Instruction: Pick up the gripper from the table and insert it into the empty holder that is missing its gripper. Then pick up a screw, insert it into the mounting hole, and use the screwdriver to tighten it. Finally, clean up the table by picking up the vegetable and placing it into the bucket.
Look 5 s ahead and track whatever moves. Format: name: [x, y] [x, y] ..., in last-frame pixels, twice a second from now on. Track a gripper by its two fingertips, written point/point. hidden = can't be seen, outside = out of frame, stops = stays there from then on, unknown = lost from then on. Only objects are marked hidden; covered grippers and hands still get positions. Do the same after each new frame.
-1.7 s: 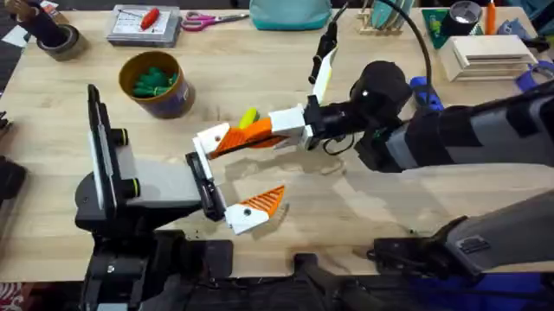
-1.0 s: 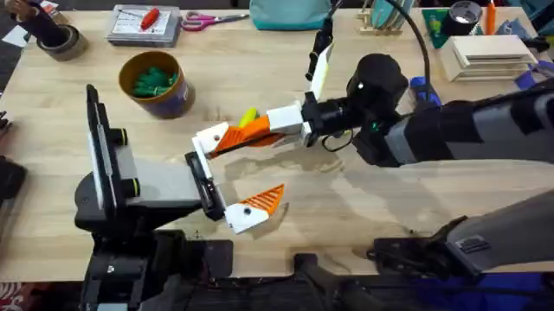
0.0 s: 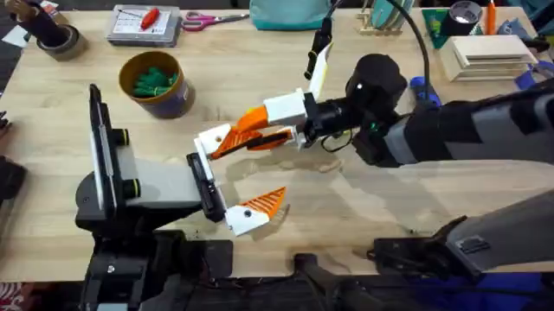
robot's right gripper: [240, 128]/[247, 144] [248, 126]/[252, 139] [247, 140]/[247, 140] [251, 141]/[251, 141] [249, 142]/[249, 142] [246, 141]/[246, 141] [246, 141]/[246, 141] [247, 143]/[247, 143] [246, 141]/[246, 141] stops

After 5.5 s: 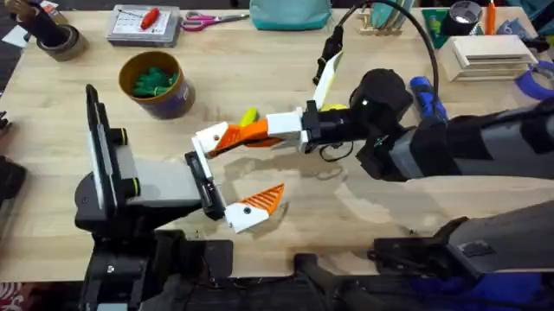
robot's right gripper: [243, 137]/[243, 137] [243, 136]/[243, 136] [238, 129]/[246, 143] [246, 116]/[253, 135] [304, 76]/[315, 105] [358, 88]/[392, 96] [385, 99]/[431, 99] [378, 116]/[422, 114] [373, 133]/[414, 130] [368, 134]/[408, 131] [349, 144]/[388, 130]

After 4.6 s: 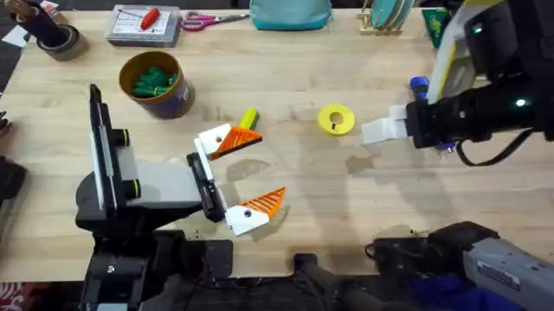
robot's right gripper: [366, 136]/[407, 131] [345, 143]/[384, 129] [335, 138]/[371, 125] [327, 136]/[361, 123] [320, 128]/[353, 116] [317, 132]/[344, 120] [324, 128]/[336, 123] [328, 126]/[333, 124] [329, 127]/[333, 125] [331, 126]/[331, 126] [332, 124]/[332, 124]

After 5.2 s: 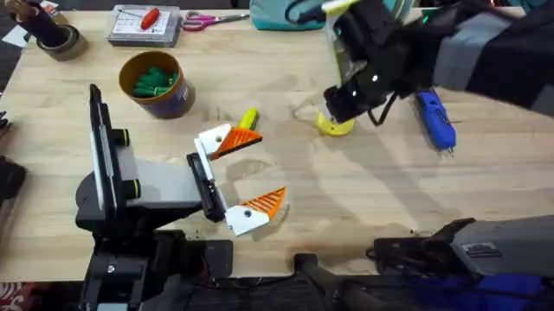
small black screw: [331, 119] [341, 75] [341, 50] hidden hidden hidden hidden hidden hidden hidden hidden
robot's right gripper: [332, 114]/[332, 114] [341, 69]/[341, 69] [348, 41]/[348, 41] [268, 58]/[268, 58] [233, 105]/[233, 105] [225, 116]/[225, 116] [222, 112]/[222, 112] [220, 114]/[220, 114] [211, 126]/[211, 126] stops

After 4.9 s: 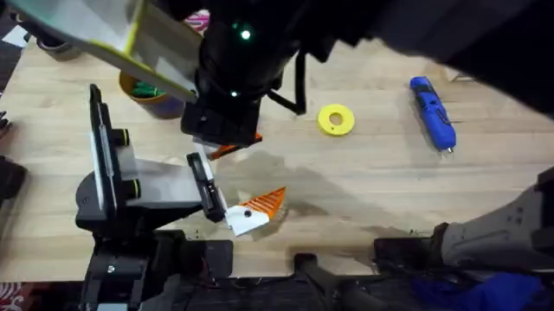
robot's right gripper: [208, 126]/[208, 126] [209, 129]/[209, 129] [207, 128]/[207, 128] [207, 128]/[207, 128] [207, 127]/[207, 127] [212, 131]/[212, 131] [212, 132]/[212, 132] [215, 137]/[215, 137] stops

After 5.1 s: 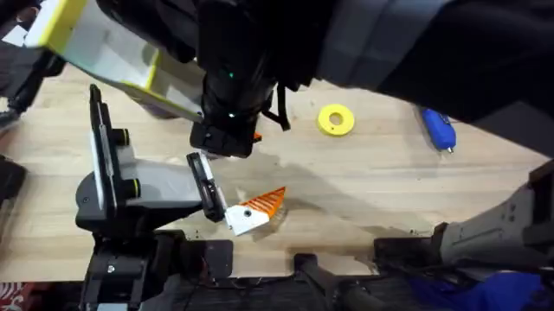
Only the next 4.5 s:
small black screw: hidden hidden hidden hidden [219, 139] [219, 139] [219, 139] [219, 139] [222, 146] [229, 164]
orange ribbed gripper finger: [235, 141] [235, 141] [235, 141] [235, 141] [235, 141] [235, 141] [235, 141] [235, 141] [239, 147] [249, 163]
robot's left gripper: [263, 141]/[285, 187] [263, 141]/[285, 187] [263, 141]/[285, 187] [263, 141]/[285, 188] [264, 141]/[285, 188] [264, 142]/[285, 188] [264, 142]/[285, 188] [264, 142]/[285, 188] [264, 142]/[285, 188] [274, 164]/[274, 164]
robot's right gripper: [216, 140]/[216, 140] [215, 144]/[217, 135] [214, 160]/[227, 107] [212, 146]/[229, 92] [253, 91]/[270, 31] [316, 127]/[316, 69] [331, 174]/[323, 123] [331, 172]/[323, 120] [331, 172]/[323, 120] [329, 166]/[322, 114]

